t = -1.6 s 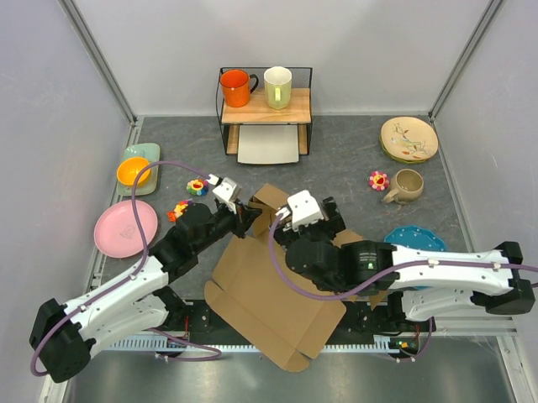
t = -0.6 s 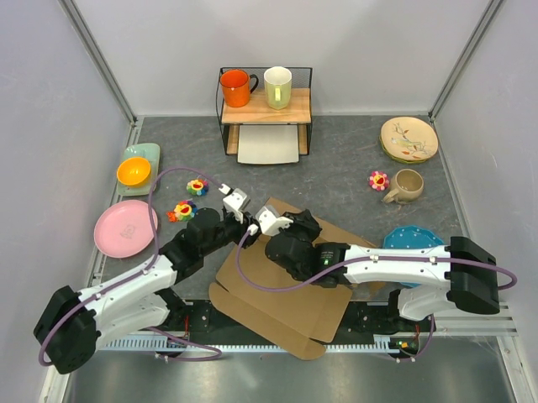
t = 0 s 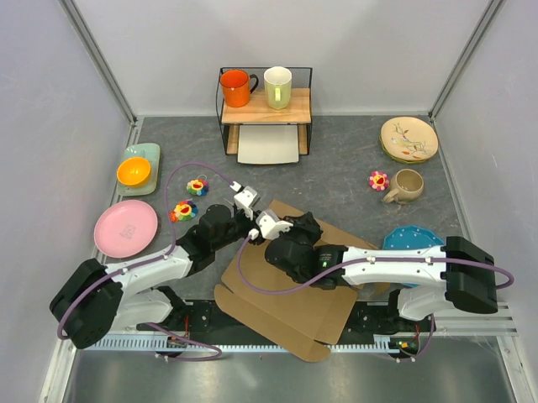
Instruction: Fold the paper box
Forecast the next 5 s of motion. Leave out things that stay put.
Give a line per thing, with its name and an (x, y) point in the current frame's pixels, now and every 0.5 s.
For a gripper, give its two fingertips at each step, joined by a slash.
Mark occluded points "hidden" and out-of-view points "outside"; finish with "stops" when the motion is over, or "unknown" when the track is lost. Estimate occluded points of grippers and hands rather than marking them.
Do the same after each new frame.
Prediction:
brown cardboard box: (297, 278) (299, 281) (301, 283) (302, 285) (303, 284) (305, 283) (302, 278) (294, 268) (288, 263) (284, 266) (282, 266)
robot's left gripper: (267, 217)/(276, 224) (268, 216)/(278, 223) (266, 218)/(276, 226) (276, 223)/(276, 223) (276, 222)/(285, 228) (287, 219)/(293, 223) (289, 217)/(289, 217) (262, 211)/(262, 211) (250, 211)/(250, 211) (247, 214)/(247, 214) (242, 212)/(251, 215)
robot's right gripper: (305, 216)/(308, 213) (308, 221)/(311, 218) (310, 226)/(312, 223) (314, 226)/(316, 224) (317, 226)/(318, 224) (320, 226)/(321, 224) (314, 230)/(320, 223) (289, 228)/(311, 211) (305, 190)/(336, 181) (269, 192)/(293, 180) (263, 193)/(287, 182)

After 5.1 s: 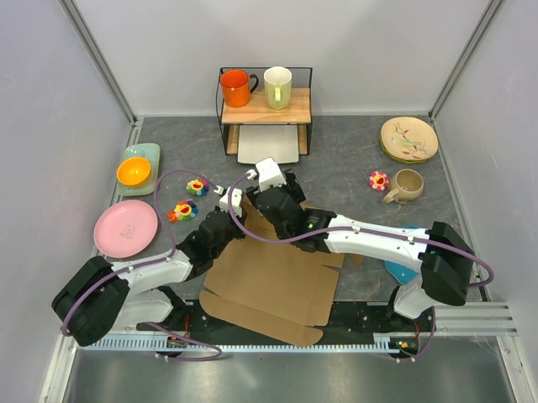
brown cardboard box: (282, 265) (278, 265) (277, 265) (275, 265) (271, 264) (279, 256) (288, 262) (291, 262) (283, 254) (277, 249) (276, 249)
robot's left gripper: (246, 212)/(246, 212) (248, 208)/(255, 210) (250, 209)/(250, 209) (240, 210)/(249, 212) (242, 212)/(242, 212) (239, 215)/(239, 215) (248, 227)/(248, 227) (247, 225)/(247, 225) (230, 223)/(230, 223) (226, 220)/(226, 220) (226, 220)/(226, 220)
robot's right gripper: (263, 193)/(287, 182) (264, 192)/(287, 181) (264, 191)/(288, 181) (263, 193)/(286, 182) (260, 194)/(284, 183) (272, 182)/(300, 171) (339, 165)/(371, 169) (343, 177)/(375, 182) (347, 190)/(376, 196) (328, 222)/(351, 224) (316, 232)/(338, 233)

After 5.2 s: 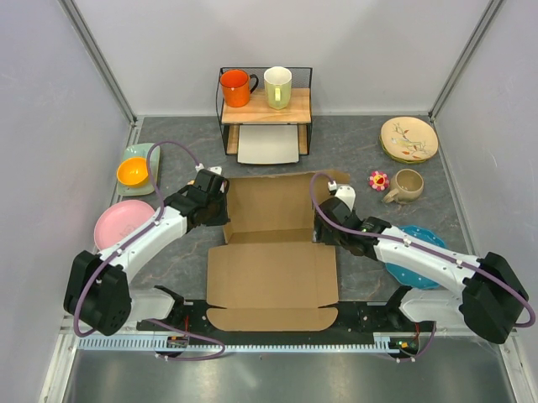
brown cardboard box: (275, 249) (271, 255) (271, 256) (272, 256) (272, 257) (270, 259) stops
robot's right gripper: (315, 232)/(334, 233) (303, 229)/(309, 228) (286, 234)/(308, 225) (328, 165)/(352, 166) (313, 171)/(337, 169) (316, 184)/(341, 177) (307, 196)/(328, 186) (306, 199)/(310, 197) (294, 203)/(318, 197) (330, 207)/(356, 206) (332, 212)/(338, 212)

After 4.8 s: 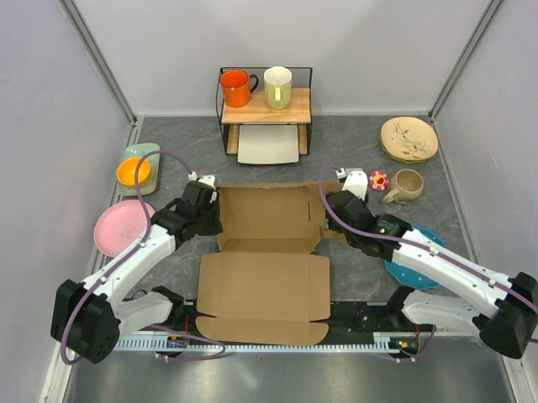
robot's right gripper: (330, 213)/(349, 212) (324, 211)/(326, 211) (303, 224)/(307, 223) (298, 213)/(322, 206) (354, 175)/(370, 179) (331, 209)/(349, 210) (310, 206)/(332, 204) (293, 206)/(316, 200) (297, 204)/(319, 198) (302, 210)/(316, 206) (311, 204)/(311, 204)

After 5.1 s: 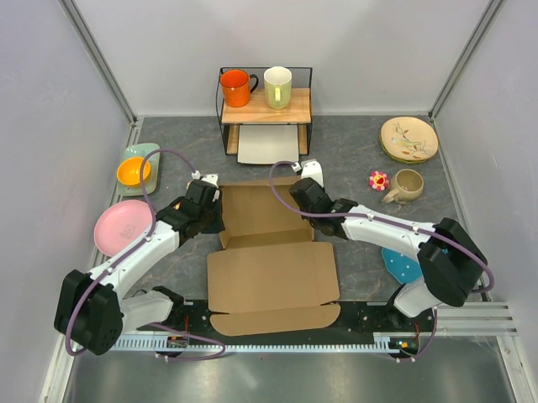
brown cardboard box: (272, 256) (268, 258) (271, 259) (272, 240) (275, 236) (272, 241) (275, 234) stops
robot's left gripper: (222, 225)/(222, 225) (222, 224)/(222, 224) (223, 226)/(223, 226) (227, 208)/(227, 208) (232, 201)/(232, 201) (233, 204)/(233, 204) (231, 203)/(231, 203) (232, 203)/(232, 203) (230, 206)/(235, 206) (221, 202)/(232, 204) (208, 188)/(229, 186)
robot's right gripper: (310, 203)/(310, 203) (306, 212)/(320, 208) (311, 215)/(312, 215) (305, 204)/(317, 201) (316, 202)/(324, 201) (304, 217)/(331, 211) (315, 209)/(344, 204) (311, 174)/(339, 178) (304, 174)/(328, 178) stops

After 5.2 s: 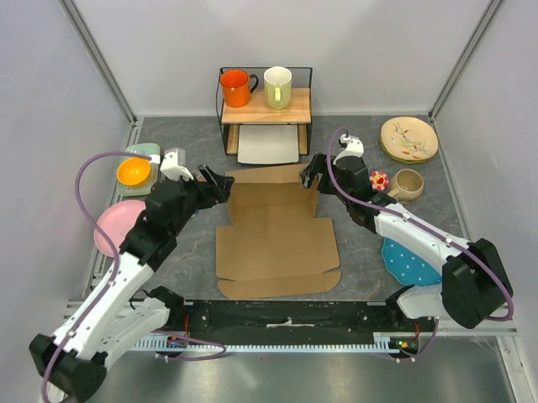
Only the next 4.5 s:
robot's left gripper: (210, 182)/(231, 177) (225, 189)/(242, 180) (228, 188)/(236, 183) (228, 188)/(235, 184) (228, 189)/(236, 185) (225, 191)/(236, 185) (222, 182)/(232, 175) (227, 182)/(232, 178) stops
robot's right gripper: (302, 173)/(327, 176) (304, 176)/(328, 179) (304, 180)/(328, 182) (305, 181)/(330, 183) (307, 170)/(327, 174) (305, 174)/(316, 175) stops

